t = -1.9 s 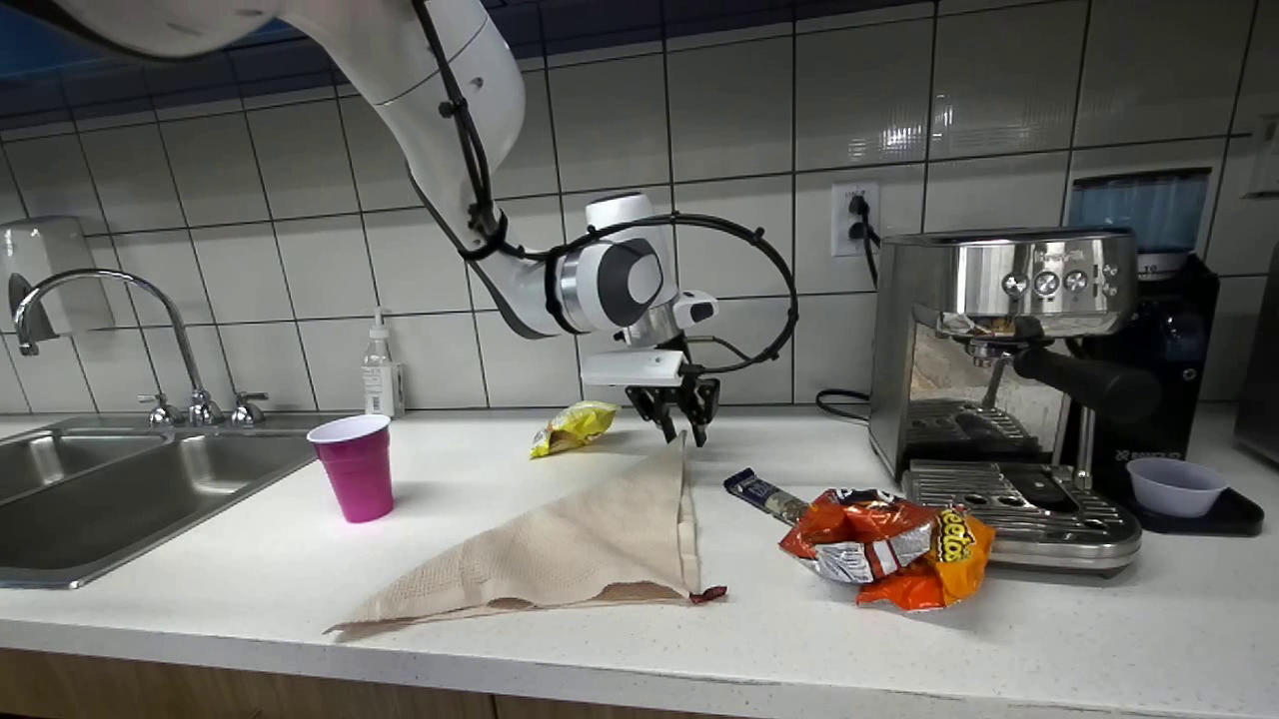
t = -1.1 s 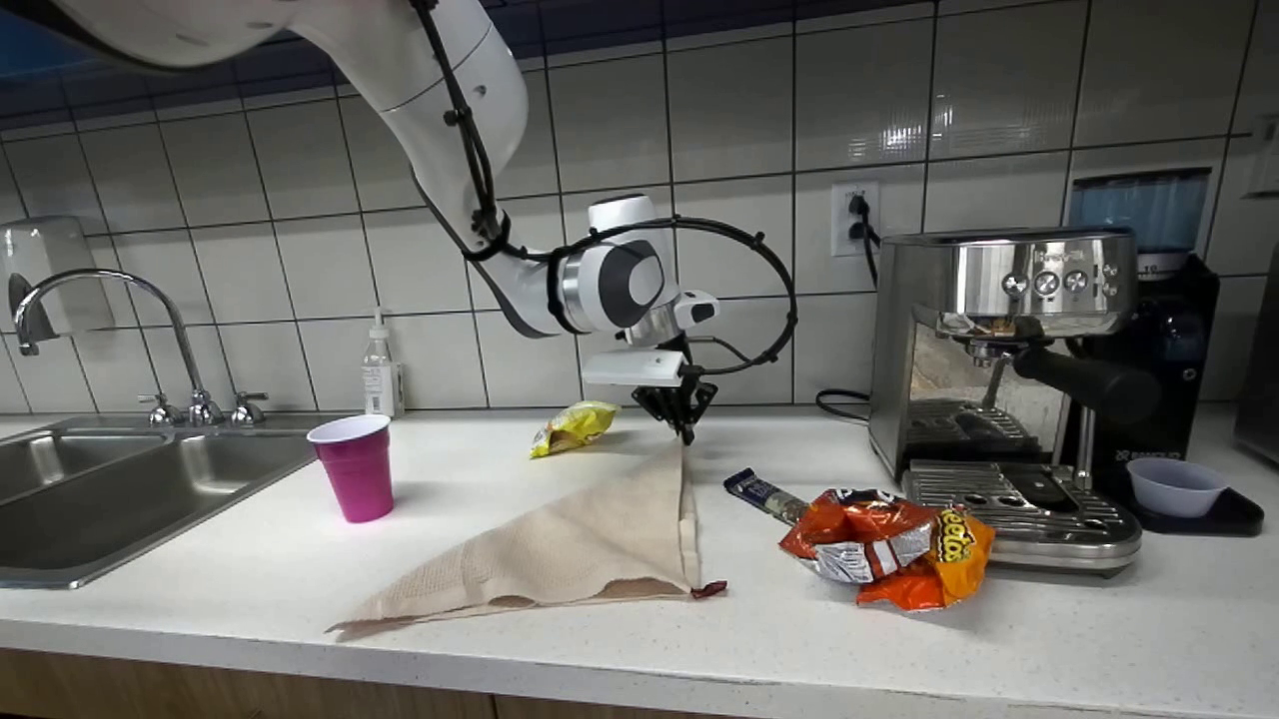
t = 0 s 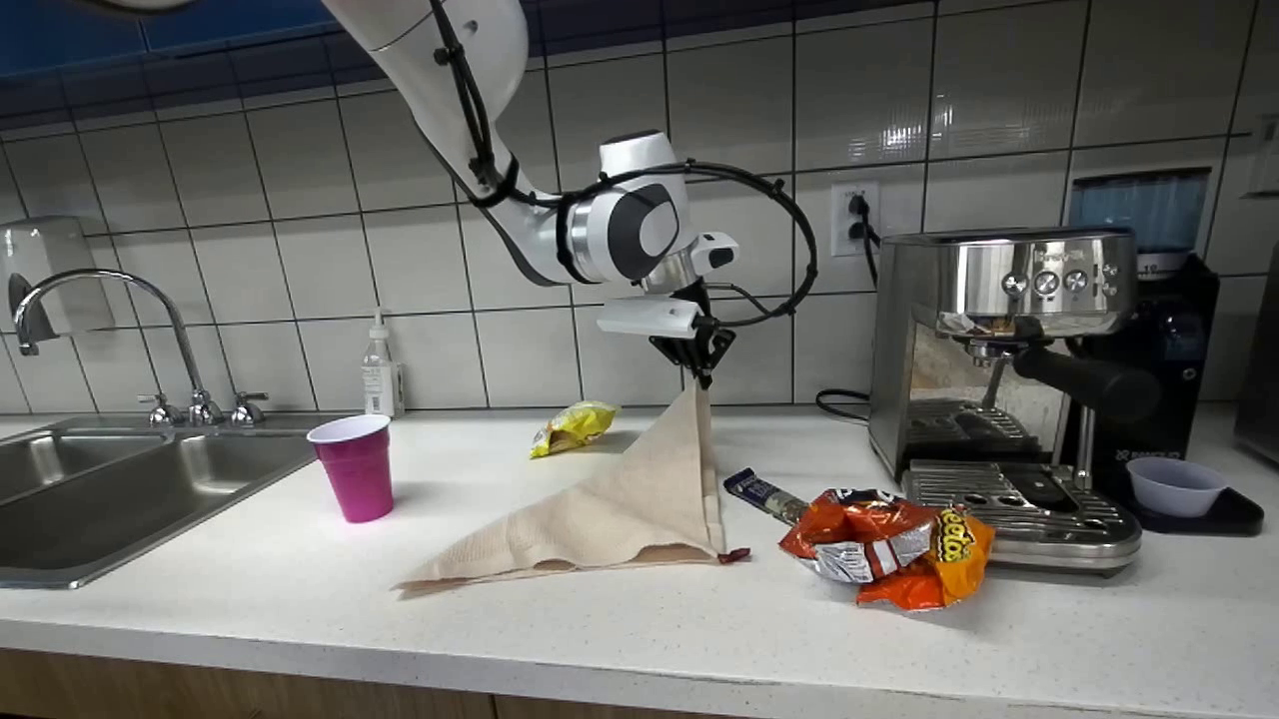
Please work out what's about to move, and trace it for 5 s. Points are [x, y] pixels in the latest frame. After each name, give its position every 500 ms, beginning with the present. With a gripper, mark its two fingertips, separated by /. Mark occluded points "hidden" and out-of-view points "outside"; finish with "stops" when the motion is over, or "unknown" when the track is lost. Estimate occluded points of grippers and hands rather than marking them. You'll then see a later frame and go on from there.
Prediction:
beige cloth towel: [608, 509] [607, 505] [605, 503] [604, 503] [604, 501] [604, 499] [602, 498] [600, 497] [595, 498] [586, 506] [578, 519]
gripper: [707, 389]/[705, 388] [694, 375]/[692, 375] [679, 378]/[676, 378] [669, 376]/[667, 375] [665, 373]/[663, 373] [664, 365]/[661, 365] [655, 356]/[652, 356] [640, 354]/[638, 354] [612, 355]/[609, 355] [572, 374]/[569, 374] [540, 392]/[537, 392]

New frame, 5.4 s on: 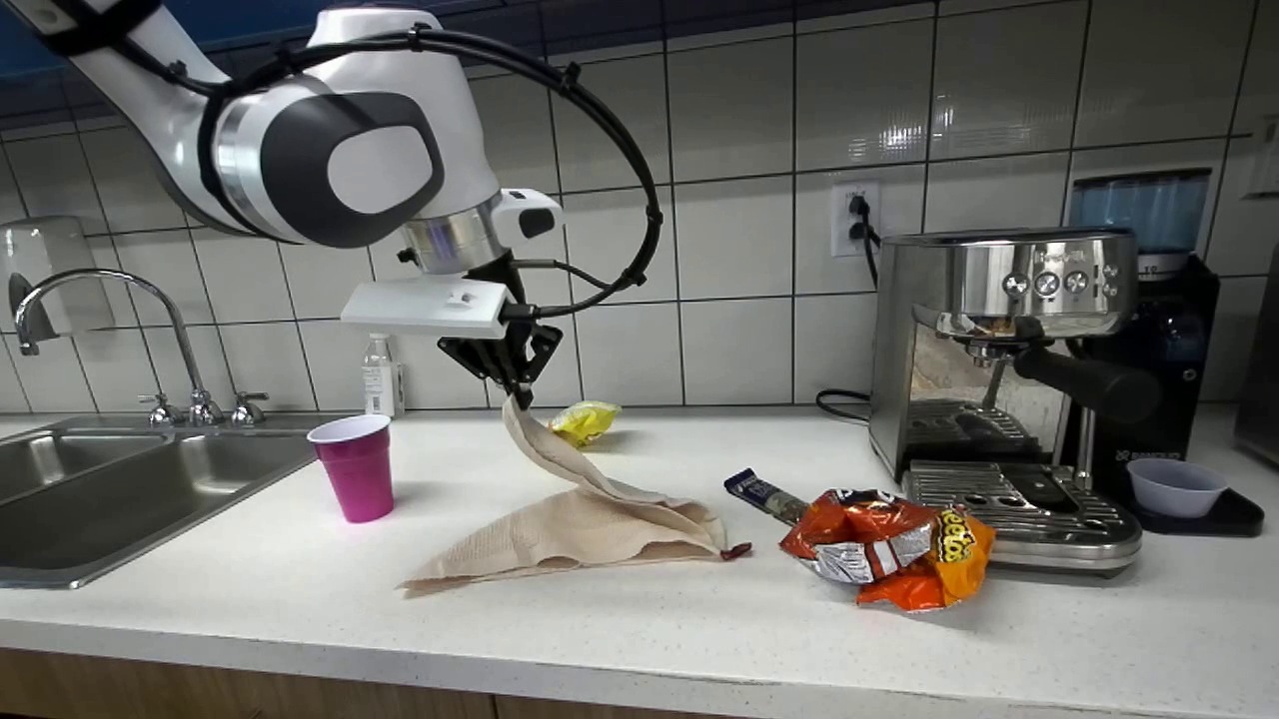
gripper: [525, 404]/[522, 404] [510, 431]/[507, 431] [486, 441]/[484, 441] [471, 463]/[468, 463] [470, 482]/[467, 482] [485, 478]/[482, 478] [493, 476]/[490, 477] [516, 470]/[474, 474] [533, 453]/[453, 462] [534, 455]/[453, 463] [522, 441]/[437, 447]

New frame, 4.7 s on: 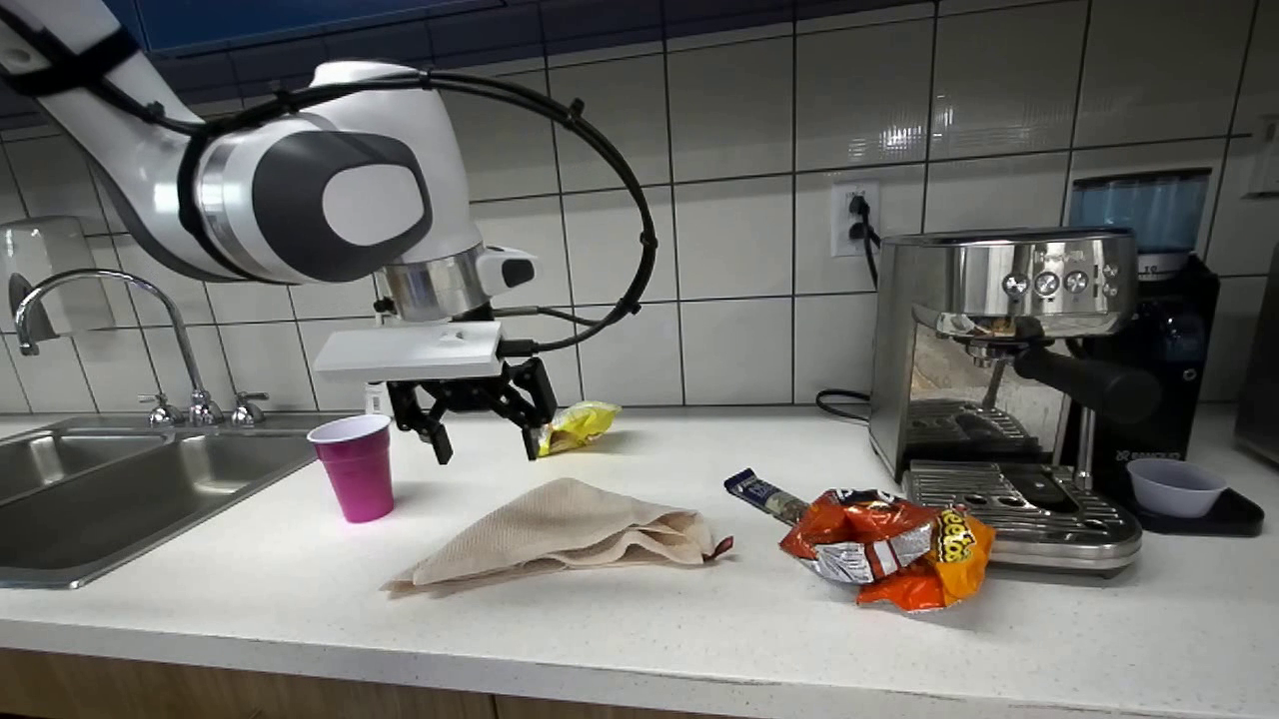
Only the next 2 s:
gripper: [532, 454]/[450, 461] [517, 436]/[429, 443] [496, 435]/[402, 441] stops

